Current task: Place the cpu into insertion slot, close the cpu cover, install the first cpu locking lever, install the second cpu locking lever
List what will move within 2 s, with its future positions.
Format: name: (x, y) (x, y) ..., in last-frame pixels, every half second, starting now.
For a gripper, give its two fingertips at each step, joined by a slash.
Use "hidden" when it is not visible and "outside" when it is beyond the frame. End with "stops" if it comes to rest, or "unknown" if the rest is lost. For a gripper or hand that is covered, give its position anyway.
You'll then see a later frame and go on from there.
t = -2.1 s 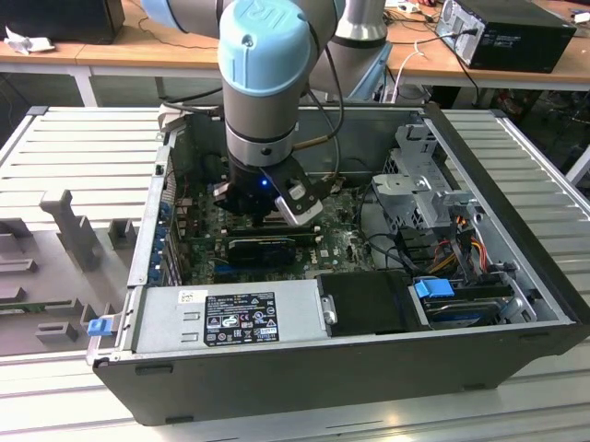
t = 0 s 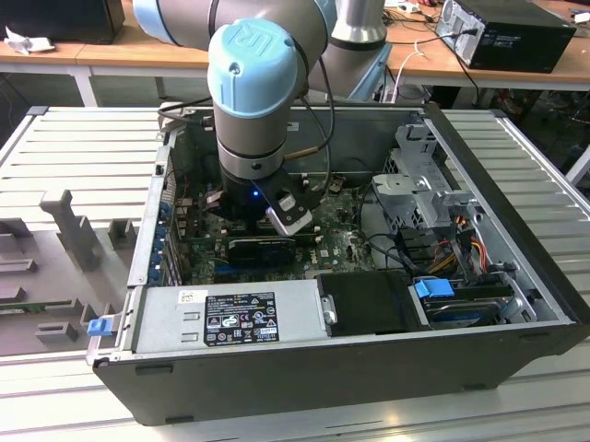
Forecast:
gripper: (252, 228)/(251, 228) (251, 226)/(251, 226) (251, 226)/(251, 226) (251, 223)/(251, 223) (251, 216)/(250, 216)

